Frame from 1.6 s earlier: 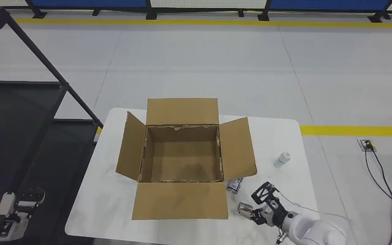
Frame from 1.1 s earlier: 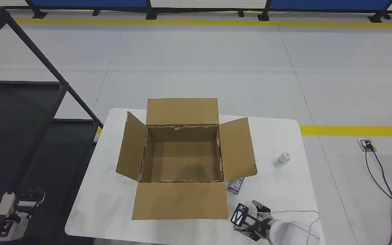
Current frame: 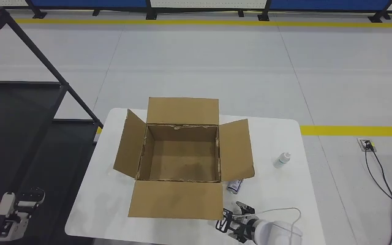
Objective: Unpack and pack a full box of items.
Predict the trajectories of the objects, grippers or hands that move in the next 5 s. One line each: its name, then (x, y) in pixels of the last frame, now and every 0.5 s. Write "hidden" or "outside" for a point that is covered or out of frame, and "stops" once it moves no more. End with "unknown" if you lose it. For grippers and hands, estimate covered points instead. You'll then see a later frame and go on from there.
small metal cylinder: hidden hidden hidden hidden hidden (262, 186) (267, 181) (274, 178) (277, 177) (277, 179) (275, 182)
robot's right gripper: (237, 221) (237, 218) (241, 217) (240, 217) (241, 209) (261, 185) (271, 178) (274, 175) (278, 175) (279, 177) (280, 178)

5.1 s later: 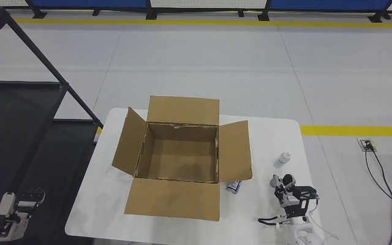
robot's left gripper: (22, 195) (24, 195) (31, 196) stops
robot's right gripper: (280, 178) (269, 185) (261, 185) (262, 170) (259, 165) (252, 162) (247, 162) (274, 173) (279, 183) (279, 186) (275, 184)

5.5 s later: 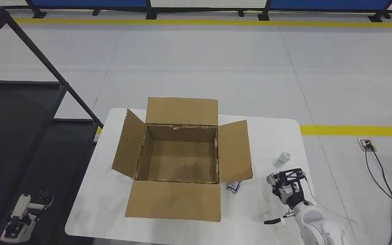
small metal cylinder: (272, 179) (265, 157) (215, 153) (164, 149) hidden hidden hidden hidden (173, 160) stops
robot's right gripper: (275, 178) (271, 159) (194, 157) (164, 149) (170, 152) (171, 155) (166, 146) (171, 153) (231, 170) (280, 182) (248, 184)

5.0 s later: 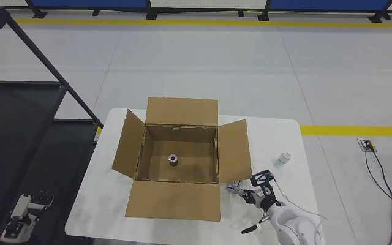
blue spray can: (236, 181) (236, 181) (236, 181) (236, 180) (246, 176) (250, 175) (254, 175) (267, 165) (251, 157) (212, 151) (185, 151)
robot's right gripper: (248, 184) (267, 172) (244, 183) (239, 185) (256, 181) (250, 181) (253, 180) (263, 175) (273, 156) (203, 163) (186, 152)

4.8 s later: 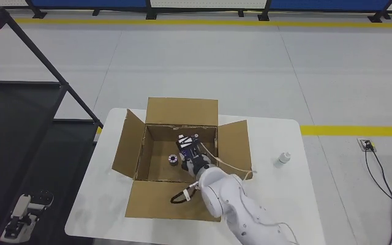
blue spray can: (185, 149) (185, 155) (184, 161) (184, 166) stops
small white bottle: (282, 160) (282, 160) (282, 160) (282, 160) (282, 160) (281, 158) (275, 148) hidden hidden hidden hidden
robot's right gripper: (187, 154) (188, 157) (187, 155) (261, 146) (287, 154) (282, 156) (277, 145) (230, 137) (186, 150) (192, 145) (193, 146)

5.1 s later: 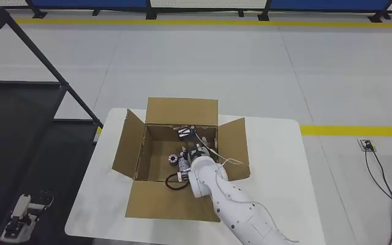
robot's left gripper: (34, 198) (34, 198) (71, 172) (113, 160) (141, 167) (152, 166) (157, 164) (150, 160) (95, 179) (116, 208) (123, 201)
robot's right gripper: (193, 146) (196, 147) (226, 145) (254, 152) (226, 154) (203, 147) (197, 150) (196, 147) (205, 137) (227, 114) (224, 109)

